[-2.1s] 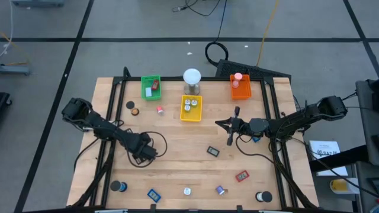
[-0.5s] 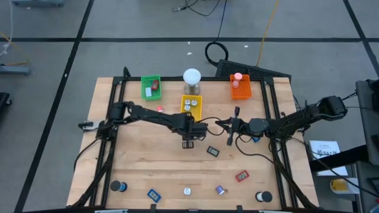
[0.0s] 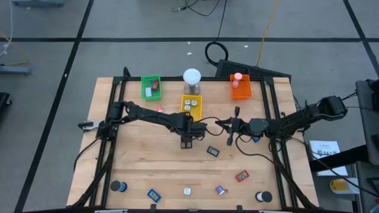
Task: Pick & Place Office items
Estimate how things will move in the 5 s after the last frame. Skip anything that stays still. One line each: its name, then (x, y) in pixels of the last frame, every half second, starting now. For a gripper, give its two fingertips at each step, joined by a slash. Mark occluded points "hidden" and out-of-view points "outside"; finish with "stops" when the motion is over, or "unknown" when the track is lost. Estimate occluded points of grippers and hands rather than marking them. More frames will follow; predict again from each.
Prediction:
robot's left gripper: (187, 126)/(188, 134) (184, 125)/(184, 134) (176, 132)/(177, 135) (172, 131)/(172, 133) stops
robot's right gripper: (215, 122)/(215, 121) (215, 122)/(215, 121) (215, 122)/(215, 122) (215, 122)/(215, 121) (215, 121)/(215, 121) (211, 121)/(211, 121) (197, 132)/(200, 128) (190, 136)/(196, 127) (189, 132)/(195, 124) (190, 133)/(194, 127) (189, 127)/(192, 123)

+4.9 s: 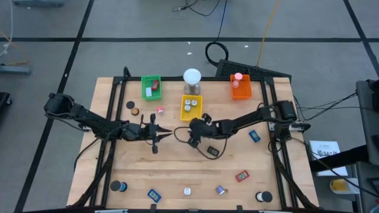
robot's right gripper: (188, 131)/(191, 126) (192, 109)/(195, 105) (191, 109)/(193, 105) (190, 111)/(193, 107) (191, 109)/(194, 104) (191, 109)/(194, 104) (192, 107)/(197, 100) (209, 110)/(211, 107) (207, 117)/(208, 116) (203, 117)/(203, 117) (210, 133)/(210, 133)

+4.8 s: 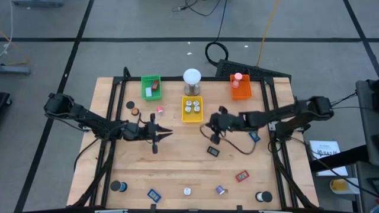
white bottle with black cap: (264, 196) (264, 196) (264, 196) (264, 196) (264, 196) (264, 196) (265, 195) (257, 174) hidden hidden hidden
robot's right gripper: (205, 125)/(205, 125) (219, 141)/(219, 141) (233, 153)/(233, 152) (261, 176)/(262, 175) (269, 195)/(275, 184) (265, 200)/(272, 186) (264, 196)/(269, 186) (259, 177)/(263, 169) (236, 125)/(240, 118) (237, 115)/(241, 109) (236, 112)/(240, 107)

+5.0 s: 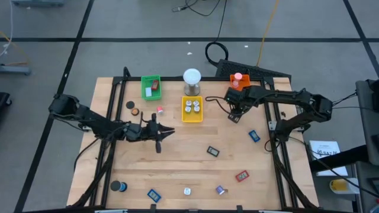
white bottle with black cap: hidden hidden hidden (236, 110) (235, 111) hidden hidden hidden hidden hidden (243, 85)
robot's right gripper: (236, 112)/(240, 107) (233, 113)/(237, 107) (232, 111)/(239, 102) (230, 114)/(237, 107) (228, 111)/(233, 106) (238, 90)/(243, 87) (240, 83)/(245, 81) (240, 82)/(245, 81) (239, 83)/(245, 81) (238, 82)/(246, 80) (239, 79)/(244, 77)

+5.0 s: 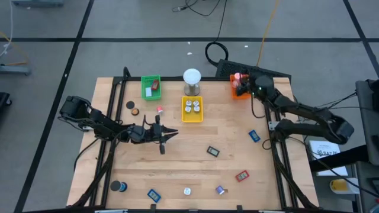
robot's left gripper: (178, 131)/(179, 133) (178, 131)/(179, 133) (178, 133)/(178, 135) (172, 132)/(172, 134) (163, 132)/(164, 134) (160, 150)/(160, 152) (158, 167)/(157, 170) (159, 175)/(158, 185) (158, 184)/(155, 197) (159, 189)/(155, 202) (157, 192)/(155, 198)
robot's right gripper: (239, 79)/(244, 77) (227, 96)/(228, 95) (225, 100)/(226, 98) stops

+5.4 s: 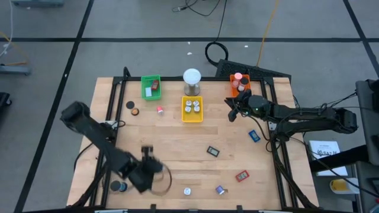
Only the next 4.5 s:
robot's left gripper: (159, 163)/(159, 169) (152, 104)/(156, 108) (148, 83)/(153, 84) (145, 82)/(150, 82) (146, 84)/(151, 84) (145, 84)/(152, 84) (154, 82)/(160, 83) (156, 83)/(158, 84) stops

